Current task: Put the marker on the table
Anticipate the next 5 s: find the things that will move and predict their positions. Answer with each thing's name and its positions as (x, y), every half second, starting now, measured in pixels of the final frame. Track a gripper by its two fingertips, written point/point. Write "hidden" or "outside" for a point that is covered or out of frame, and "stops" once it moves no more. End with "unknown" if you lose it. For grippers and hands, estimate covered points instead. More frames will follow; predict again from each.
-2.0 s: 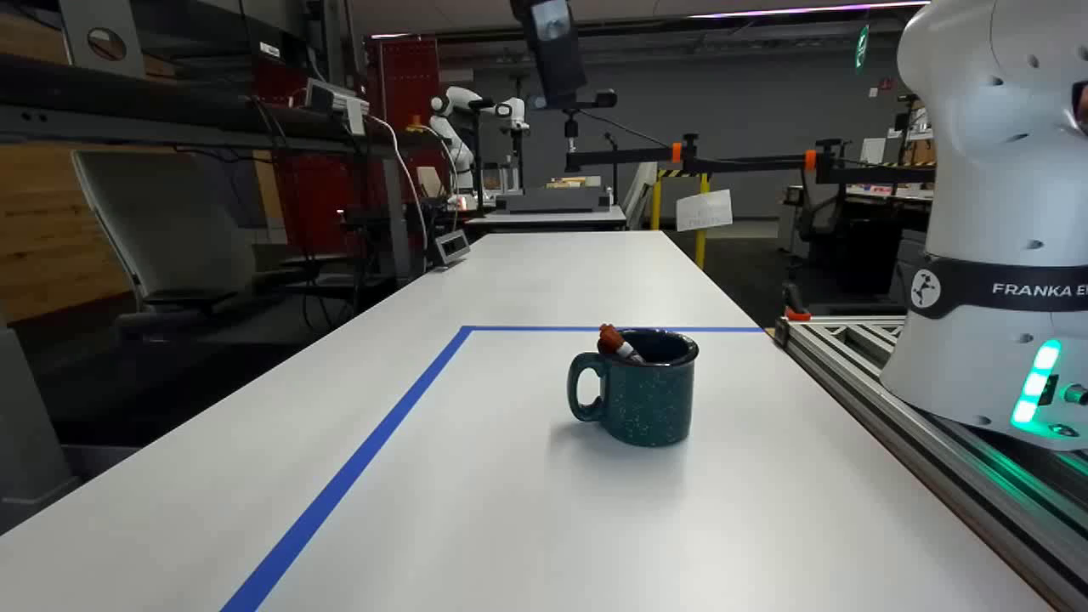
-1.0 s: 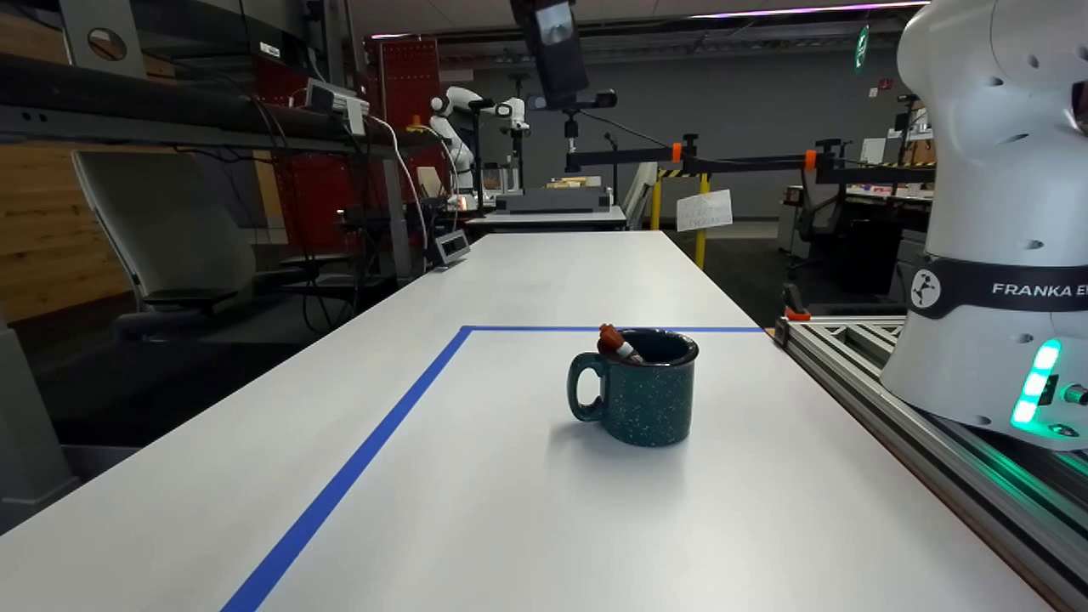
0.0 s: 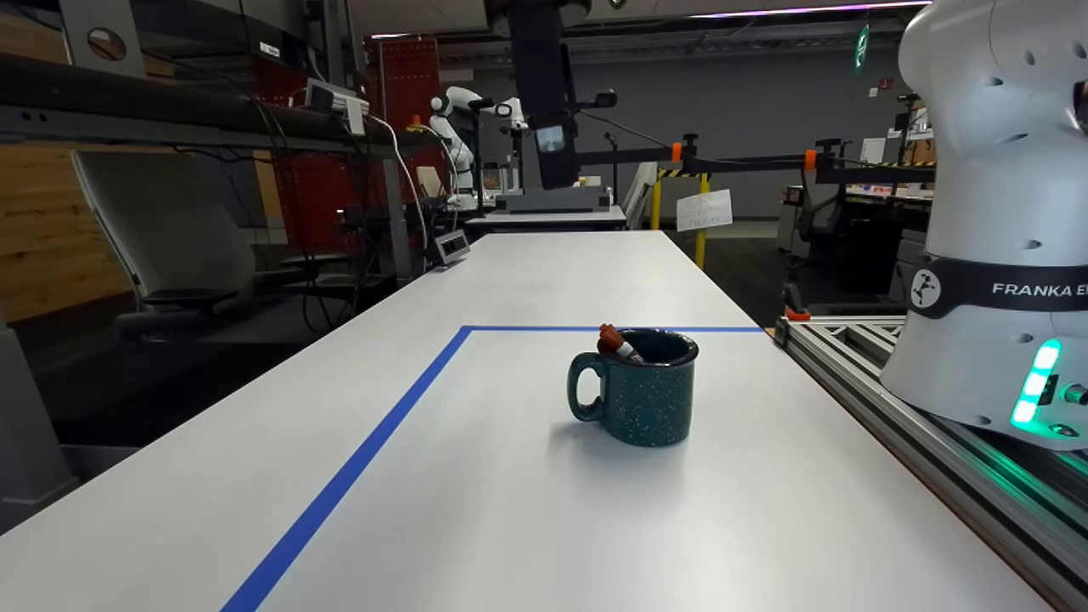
gripper: (564, 184)/(559, 190) (550, 226)/(552, 237) (599, 217)/(612, 225) (602, 224)/(619, 232) (617, 227)/(642, 231) (573, 217)/(588, 222) (601, 249)/(616, 261) (634, 279)/(647, 301) (660, 310)/(682, 333) (654, 320)/(674, 342) (632, 316)/(645, 338)

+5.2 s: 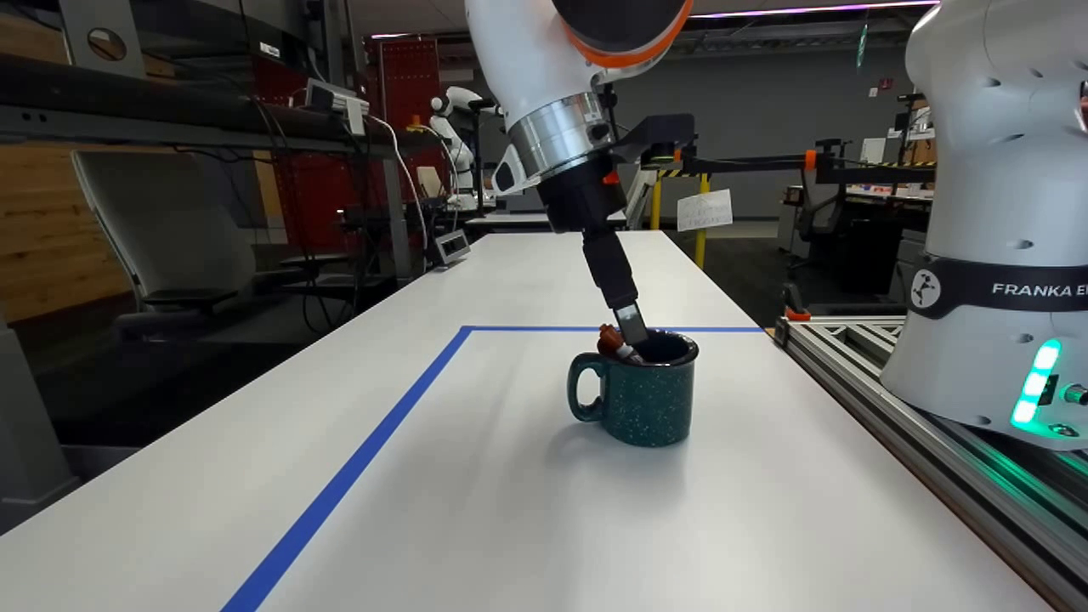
brown Expo marker: (641, 369) (641, 369) (639, 371) (639, 371) (639, 371) (639, 371) (640, 369) (642, 360) (631, 302) (602, 295) (563, 331)
gripper: (626, 318)/(637, 340) (614, 324)/(618, 348) (602, 333)/(603, 349) (593, 331)/(592, 347) (596, 335)/(594, 349) (605, 330)/(603, 343) (611, 332)/(610, 339) (615, 327)/(614, 333) (612, 259)/(611, 263) (564, 202)/(557, 201) (524, 260)/(514, 260)

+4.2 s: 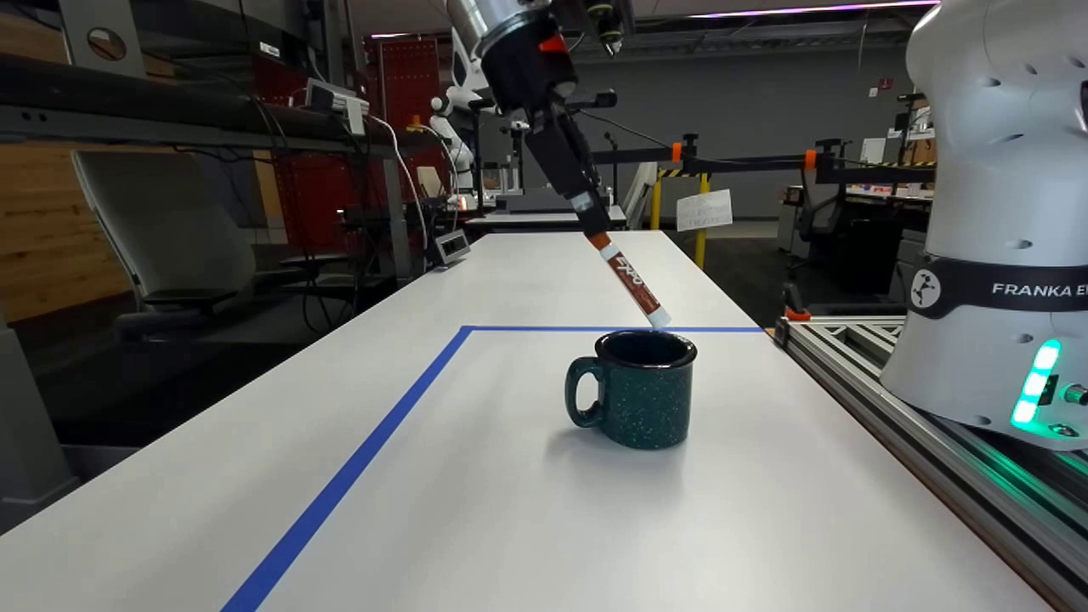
brown Expo marker: (626, 274) (587, 309) (548, 345) (522, 371) (526, 371) (532, 375) stops
gripper: (601, 231)/(599, 233) (542, 210)/(533, 209) (518, 293)/(507, 294) (510, 335)/(500, 338) (502, 346)/(494, 351) (505, 359)/(498, 364) (512, 356)/(493, 371) (521, 292)/(493, 317) (559, 214)/(545, 223) (565, 211)/(563, 215) (564, 212)/(561, 216)

